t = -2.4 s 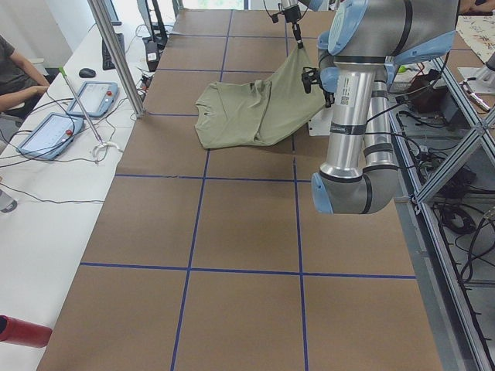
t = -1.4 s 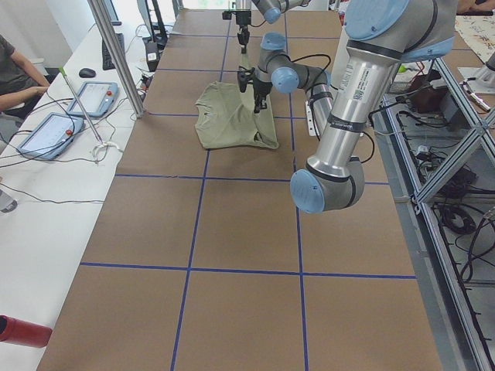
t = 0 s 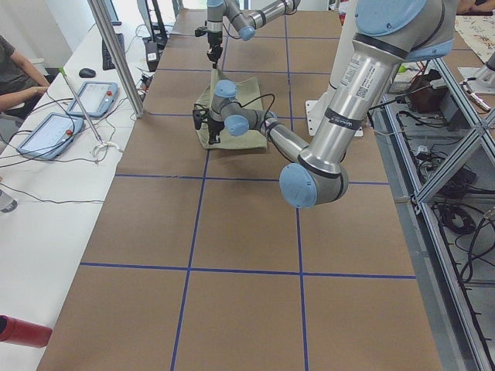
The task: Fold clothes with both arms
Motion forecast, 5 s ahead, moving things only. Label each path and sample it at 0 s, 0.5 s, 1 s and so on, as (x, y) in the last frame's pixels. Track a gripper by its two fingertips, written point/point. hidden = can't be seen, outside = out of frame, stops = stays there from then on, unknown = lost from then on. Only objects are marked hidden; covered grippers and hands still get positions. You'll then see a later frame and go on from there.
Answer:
olive green shirt: (232, 114) (232, 115) (231, 115) (231, 116) (231, 116) (231, 116) (232, 115) (234, 113) (237, 111) (243, 106) (260, 95)
robot's left gripper: (211, 144)/(211, 143) (208, 138)/(208, 137) (207, 136)/(207, 136) (207, 138)/(205, 133) (208, 136)/(205, 121) (209, 132)/(206, 116) (210, 131)/(206, 115) stops
robot's right gripper: (216, 69)/(216, 69) (214, 71)/(214, 71) (213, 73)/(214, 72) (213, 75)/(215, 73) (215, 72)/(222, 69) (243, 76)/(247, 71) (255, 86)/(258, 80) (254, 87)/(256, 83) (254, 82)/(254, 82) (265, 71)/(265, 71) (292, 68)/(292, 67)

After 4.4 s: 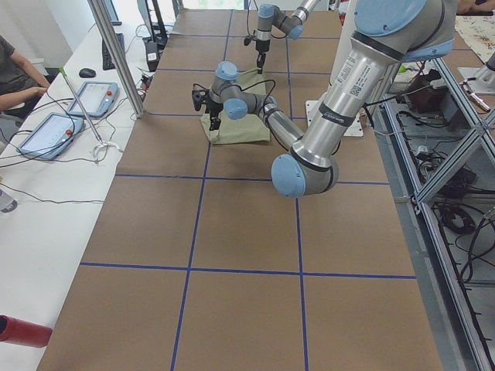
olive green shirt: (238, 109) (256, 97) (266, 92) (274, 88) (275, 88) (275, 88) (275, 88) (275, 88) (275, 88) (271, 90) (266, 95)
robot's left gripper: (211, 130)/(207, 114) (212, 129)/(208, 113) (213, 129)/(209, 113) (220, 125)/(217, 109) (250, 124)/(246, 108) (277, 124)/(269, 111) (277, 125)/(269, 112) (275, 127)/(268, 116) (275, 126)/(269, 116) (273, 122)/(272, 121) (257, 120)/(256, 119)
robot's right gripper: (260, 74)/(261, 74) (283, 68)/(283, 68) (311, 68)/(311, 67) (309, 69)/(310, 64) (278, 60)/(282, 56) (261, 49)/(267, 48) (260, 47)/(265, 46) stops

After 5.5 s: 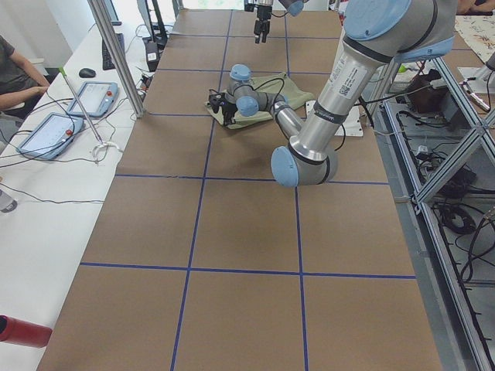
olive green shirt: (260, 99) (246, 106) (233, 111) (224, 111) stops
robot's left gripper: (223, 126)/(223, 126) (192, 129)/(192, 128) (176, 118)/(176, 117) (170, 119)/(170, 116) (165, 120)/(166, 106) (175, 130)/(177, 114) (188, 135)/(192, 116) (192, 135)/(196, 117) stops
robot's right gripper: (258, 45)/(264, 44) (257, 45)/(263, 45) (257, 46)/(263, 45) (256, 45)/(262, 44) (252, 49)/(258, 47) (240, 63)/(245, 57) (230, 80)/(233, 70) (227, 97)/(228, 86) (229, 103)/(230, 90) stops

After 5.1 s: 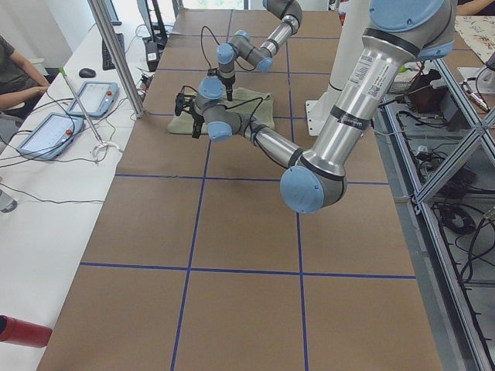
robot's right gripper: (231, 101)/(230, 88) (229, 97)/(229, 84) (231, 89)/(230, 77) (230, 82)/(228, 70) (235, 91)/(234, 80) (241, 96)/(240, 85) (246, 99)/(244, 87) (250, 94)/(248, 82) (258, 92)/(256, 80) stops

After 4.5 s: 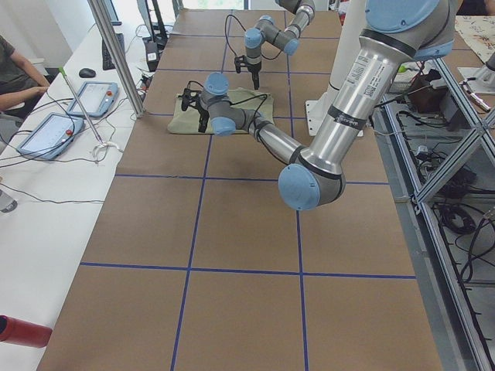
robot's right gripper: (257, 90)/(255, 78) (258, 94)/(256, 82) (255, 98)/(253, 86) (255, 98)/(252, 86) (259, 93)/(257, 81) (259, 90)/(257, 78) (244, 89)/(243, 77) (218, 92)/(217, 80) (203, 97)/(202, 85) (201, 97)/(200, 86) (197, 91)/(195, 79)

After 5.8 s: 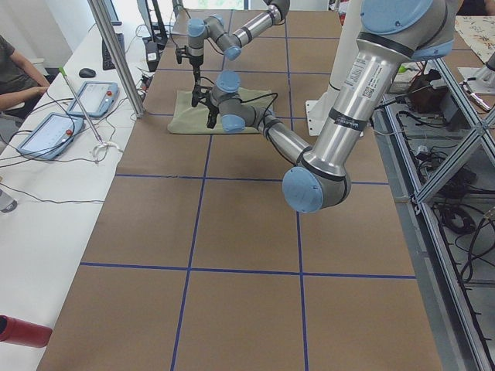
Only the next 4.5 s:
robot's left gripper: (209, 125)/(212, 107) (242, 126)/(240, 108) (272, 124)/(265, 109) (274, 130)/(267, 116) (274, 132)/(266, 118) (275, 132)/(268, 121) (272, 131)/(268, 123) (270, 129)/(267, 124) stops
robot's right gripper: (198, 86)/(196, 75) (217, 71)/(215, 63) (228, 64)/(227, 57) stops

